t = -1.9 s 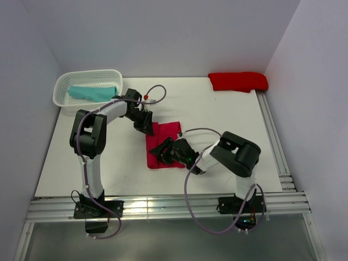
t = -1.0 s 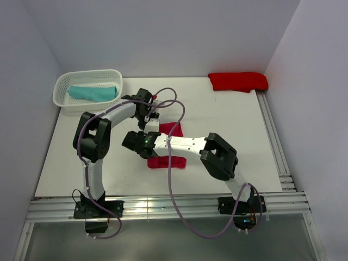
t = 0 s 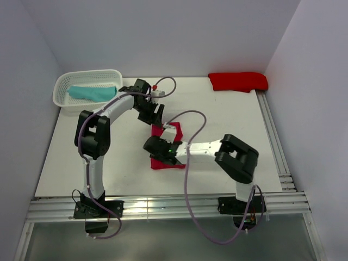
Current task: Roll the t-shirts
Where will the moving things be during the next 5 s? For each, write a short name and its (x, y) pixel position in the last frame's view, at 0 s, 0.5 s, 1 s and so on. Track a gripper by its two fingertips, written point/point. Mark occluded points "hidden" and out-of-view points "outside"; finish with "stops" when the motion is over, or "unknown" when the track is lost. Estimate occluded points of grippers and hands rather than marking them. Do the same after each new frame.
crimson t-shirt: (167, 145) (164, 146) (164, 147) (163, 147) (163, 146) (164, 147) (164, 147) (162, 145) (159, 146) stops
robot's left gripper: (151, 124)/(161, 127) (152, 133)/(159, 134) (154, 134)/(156, 134) (154, 134)/(156, 135) (155, 134)/(157, 135) (154, 134)/(159, 135) (152, 129)/(162, 132) (151, 133)/(159, 135) (153, 135)/(155, 135) stops
robot's right gripper: (154, 152)/(160, 153) (153, 151)/(156, 154) (150, 149)/(156, 154) (147, 150)/(160, 153) (147, 149)/(156, 150) (151, 152)/(161, 152) (157, 153)/(162, 153) (154, 150)/(157, 153) (152, 151)/(155, 154) stops

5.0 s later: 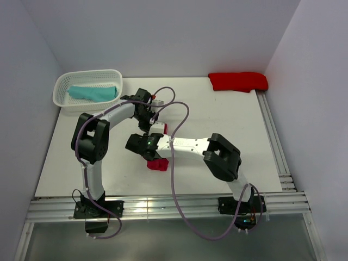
crimson t-shirt: (158, 146) (158, 146) (158, 146) (159, 146) (158, 143) (156, 142) (157, 140) (156, 115) (130, 72) (99, 59) (98, 80)
robot's left gripper: (154, 135)/(156, 136) (155, 135)/(156, 136) (155, 135)/(156, 136) (152, 131)/(161, 134) (149, 133)/(158, 135) (153, 138)/(159, 139) (158, 139)/(159, 139) (158, 111)/(159, 111) (129, 67)/(130, 67) (98, 57)/(98, 56) (96, 81)/(97, 79)
robot's right gripper: (150, 151)/(160, 152) (148, 151)/(158, 151) (150, 154)/(159, 153) (154, 154)/(160, 155) (151, 151)/(155, 153) (150, 150)/(154, 152) (151, 150)/(160, 155) (167, 136)/(178, 143) (172, 141)/(184, 147) (168, 143)/(180, 148) (165, 144)/(177, 149)

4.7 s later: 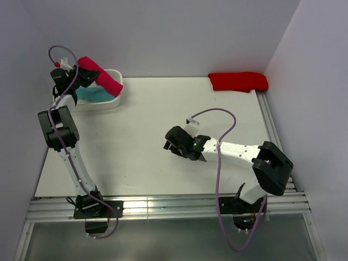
crimson t-shirt: (100, 77) (97, 83) (93, 88) (91, 93) (89, 96) (88, 99) (88, 101) stops
robot's left gripper: (99, 74)/(99, 72) (94, 81)/(95, 80) (91, 89)/(91, 87) (88, 94)/(89, 92) (86, 97)/(87, 95) (85, 102)/(86, 96) (84, 106)/(87, 93) (83, 105)/(87, 91) (82, 106)/(86, 91) (81, 105)/(86, 90) (80, 103)/(86, 88)
robot's right gripper: (167, 144)/(178, 149) (165, 144)/(176, 149) (164, 146)/(175, 151) (163, 147)/(175, 152) (163, 149)/(174, 153) (162, 148)/(174, 152) (162, 148)/(173, 152) (160, 148)/(171, 152) stops

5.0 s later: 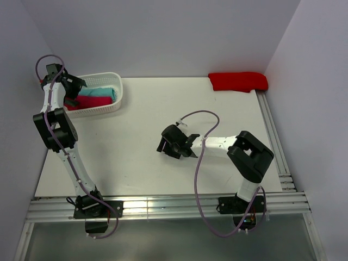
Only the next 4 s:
robot's left gripper: (80, 103)/(86, 88) (81, 103)/(88, 89) (82, 104)/(88, 89) (83, 104)/(90, 89) (81, 102)/(89, 88) (81, 106)/(89, 92) (80, 105)/(88, 91) (79, 90)/(92, 79) (105, 106)/(117, 107)
robot's right gripper: (158, 149)/(169, 154) (157, 150)/(168, 154) (155, 149)/(166, 153) (154, 149)/(165, 153) (153, 148)/(163, 152) (153, 148)/(163, 152) (153, 148)/(163, 152) (155, 144)/(166, 148) (162, 125)/(174, 130)

